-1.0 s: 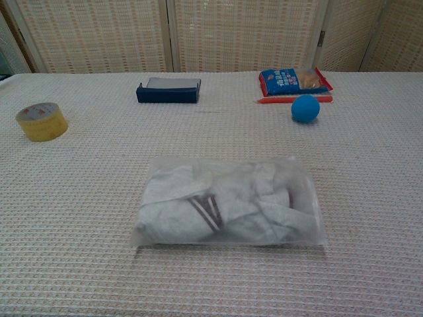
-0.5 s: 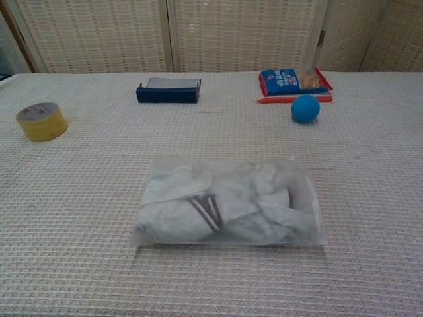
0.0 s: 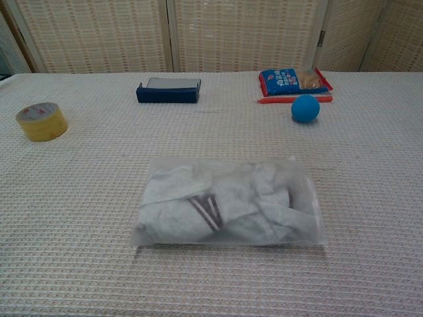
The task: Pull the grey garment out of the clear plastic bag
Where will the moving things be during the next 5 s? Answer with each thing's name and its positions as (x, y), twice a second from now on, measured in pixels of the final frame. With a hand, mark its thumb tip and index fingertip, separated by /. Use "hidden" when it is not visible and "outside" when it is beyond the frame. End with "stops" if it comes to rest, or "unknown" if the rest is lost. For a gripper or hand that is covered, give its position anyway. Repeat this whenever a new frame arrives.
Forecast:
left robot hand: outside (26, 270)/(56, 228) (69, 253)/(82, 230) (112, 256)/(120, 235) (128, 256)/(130, 232) (135, 245)/(133, 228) (135, 230)/(132, 222) (139, 223)/(135, 220) (136, 224)/(132, 221) (133, 221)/(130, 218) (128, 216)/(126, 213)
right robot hand: outside outside outside outside outside outside outside outside outside (388, 192)/(381, 170) (344, 218)/(339, 198)

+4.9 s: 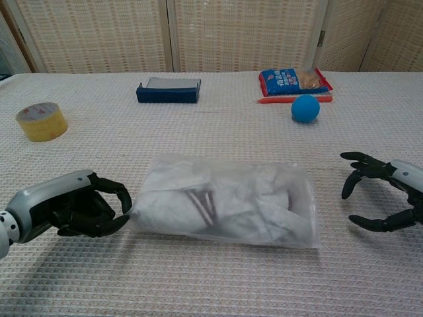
clear plastic bag: (227, 202) (226, 202) (226, 199) (223, 197) (222, 196) (220, 195) (219, 195) (211, 192) (169, 181) (125, 175) (96, 172)
grey garment with striped trim: (223, 203) (222, 202) (223, 199) (221, 197) (219, 197) (217, 196) (221, 196) (228, 192) (273, 179) (310, 183) (334, 188)
left robot hand: (128, 217)/(126, 213) (128, 214)/(126, 211) (129, 210)/(126, 207) (128, 204)/(126, 201) (126, 203)/(124, 199) (124, 200)/(121, 197) (122, 199)/(120, 196) (115, 195)/(112, 192) (75, 178)/(73, 175) (32, 167)/(29, 164) outside
right robot hand: (350, 217)/(344, 198) (321, 218)/(318, 199) (311, 215)/(309, 196) (297, 216)/(292, 199) (295, 211)/(292, 200) (293, 205)/(291, 200) (319, 190)/(325, 186) (356, 176)/(362, 173) outside outside outside

